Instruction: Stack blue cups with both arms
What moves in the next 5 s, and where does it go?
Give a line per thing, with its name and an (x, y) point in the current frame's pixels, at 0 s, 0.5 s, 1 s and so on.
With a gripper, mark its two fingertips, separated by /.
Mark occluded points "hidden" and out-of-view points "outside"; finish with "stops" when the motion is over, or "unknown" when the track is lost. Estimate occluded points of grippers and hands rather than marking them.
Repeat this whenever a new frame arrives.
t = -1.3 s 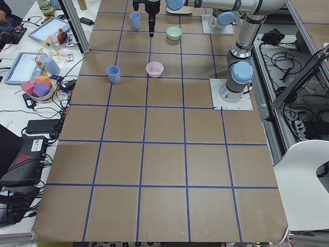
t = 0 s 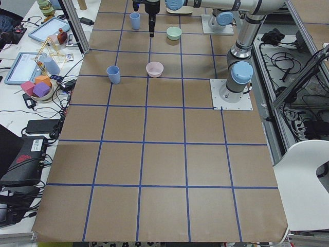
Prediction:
blue cup: (114, 75) (114, 75) (114, 75) (114, 75) (116, 69) (119, 58) (129, 51) (138, 45) stops
right gripper: (152, 37)/(152, 34) (138, 48)/(138, 45) (124, 58)/(124, 55) (114, 69)/(115, 65) (115, 67)/(116, 64) (119, 55)/(119, 53) (128, 48)/(128, 46) (138, 42)/(138, 40) (142, 39)/(142, 37) (151, 39)/(151, 36) (160, 38)/(160, 36)

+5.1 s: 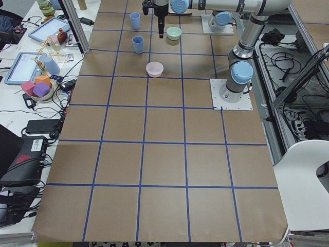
blue cup: (135, 21) (135, 21) (135, 21) (135, 21) (135, 19) (135, 17) (136, 21) (139, 27) (139, 32) (138, 36) (137, 39)
left gripper: outside outside outside (134, 17)/(134, 14) (134, 15)/(135, 13) (135, 13)/(135, 11) (136, 17)/(137, 15) (139, 23)/(139, 21) (139, 27)/(139, 25) stops

